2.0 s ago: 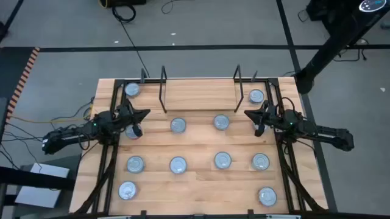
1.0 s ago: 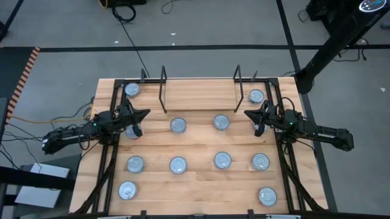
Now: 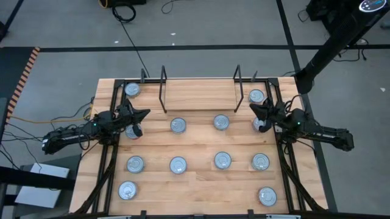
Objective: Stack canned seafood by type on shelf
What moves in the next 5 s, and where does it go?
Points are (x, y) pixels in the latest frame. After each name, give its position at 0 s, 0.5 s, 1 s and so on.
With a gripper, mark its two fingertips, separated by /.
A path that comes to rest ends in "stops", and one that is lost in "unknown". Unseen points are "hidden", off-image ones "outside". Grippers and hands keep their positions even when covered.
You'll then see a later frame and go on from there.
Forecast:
silver can with blue label: (222, 161) (222, 161) (222, 161) (222, 161) (222, 161) (222, 161) (222, 161) (223, 160) (223, 160) (222, 164) (216, 179)
robot's left gripper: (151, 111)/(151, 111) (148, 108)/(148, 108) (143, 103)/(143, 103) (147, 105)/(147, 105) (154, 112)/(154, 112) (158, 112)/(158, 112) stops
robot's right gripper: (250, 105)/(250, 104) (259, 101)/(259, 101) (238, 111)/(238, 111) (220, 134)/(220, 133) (231, 157)/(231, 157) (231, 167)/(231, 167) (228, 168)/(227, 164) (229, 170)/(228, 167) (228, 169)/(227, 168) (225, 174)/(225, 174) (217, 178)/(217, 178)

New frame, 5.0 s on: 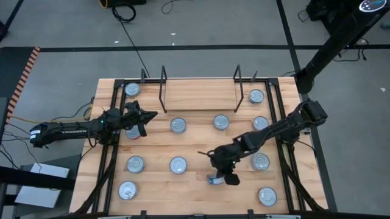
silver can with blue label: (216, 179) (214, 180) (214, 180) (214, 181) (214, 181) (214, 180) (214, 180) (214, 181) (215, 181) (214, 167) (209, 122)
robot's left gripper: (158, 113)/(158, 114) (158, 113)/(158, 114) (158, 114)/(158, 114) (159, 117)/(159, 117) (160, 119)/(160, 119) (160, 120)/(160, 120) (161, 121)/(161, 121) (161, 121)/(161, 121) (161, 121)/(161, 121) (161, 120)/(161, 120) (159, 114)/(159, 114)
robot's right gripper: (217, 178)/(217, 178) (215, 171)/(215, 170) (216, 177)/(215, 168) (224, 191)/(223, 180) (224, 190)/(225, 179) (218, 181)/(218, 167) (217, 187)/(216, 174) (217, 186)/(216, 175) (218, 184)/(218, 177) (218, 164)/(218, 157) (205, 110)/(203, 103)

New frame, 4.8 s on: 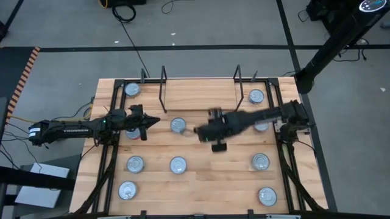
silver can with blue label: (211, 134) (205, 103) (203, 84) (204, 84) (202, 84) stops
robot's right gripper: (211, 132)/(210, 125) (203, 88)/(202, 82) (204, 88)/(203, 82) (204, 88)/(204, 82) (201, 91)/(202, 84) (202, 94)/(203, 87) (203, 96)/(204, 88) (207, 95)/(207, 94) (206, 96)/(206, 96) (202, 94)/(202, 93) (201, 91)/(201, 91)

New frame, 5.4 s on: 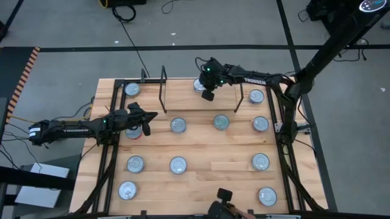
robot's left gripper: (158, 114)/(158, 114) (158, 114)/(158, 114) (158, 114)/(158, 114) (158, 114)/(158, 114) (158, 114)/(158, 114) (158, 111)/(158, 111) (159, 109)/(159, 109) (155, 110)/(155, 110) (153, 110)/(153, 110) (153, 110)/(153, 111) (144, 102)/(145, 103)
robot's right gripper: (204, 86)/(204, 86) (209, 83)/(210, 83) (209, 85)/(209, 84) (208, 86)/(209, 86) (208, 85)/(208, 85) (203, 87)/(203, 87) (196, 89)/(196, 89) (185, 93)/(185, 93) (179, 101)/(179, 101) (186, 106)/(186, 106) (204, 94)/(204, 94)

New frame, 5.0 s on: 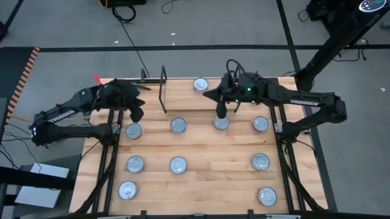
silver can with teal label: hidden hidden hidden hidden (132, 89) (132, 89) (132, 89) (132, 89) (131, 90) (133, 94) (139, 103)
robot's left gripper: (144, 102)/(145, 103) (141, 102)/(141, 102) (134, 99)/(135, 100) (134, 92)/(137, 96) (133, 94)/(137, 98) (134, 92)/(138, 95) (136, 91)/(140, 95) (137, 92)/(138, 93) (136, 93)/(136, 93) (136, 94)/(136, 94) (142, 102)/(142, 102)

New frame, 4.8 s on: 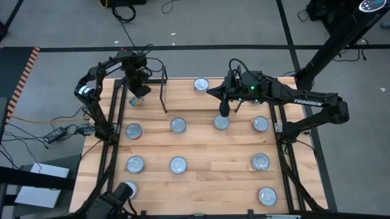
silver can with teal label: (136, 100) (143, 107) (148, 114) (168, 123) (189, 131) (197, 140) (200, 143) (201, 140) (202, 139) (202, 147) (202, 155)
robot's left gripper: (139, 99)/(139, 99) (145, 105)/(145, 105) (149, 113)/(149, 113) (166, 126)/(166, 126) (190, 129)/(190, 129) (200, 138)/(200, 138) (201, 142)/(201, 142) (202, 140)/(202, 140) (202, 141)/(202, 141) (201, 143)/(201, 143) (201, 134)/(201, 135)
robot's right gripper: (207, 92)/(207, 92) (207, 92)/(207, 92) (207, 93)/(207, 93) (206, 105)/(206, 105) (213, 124)/(213, 124) (218, 134)/(218, 134) (219, 140)/(219, 140) stops

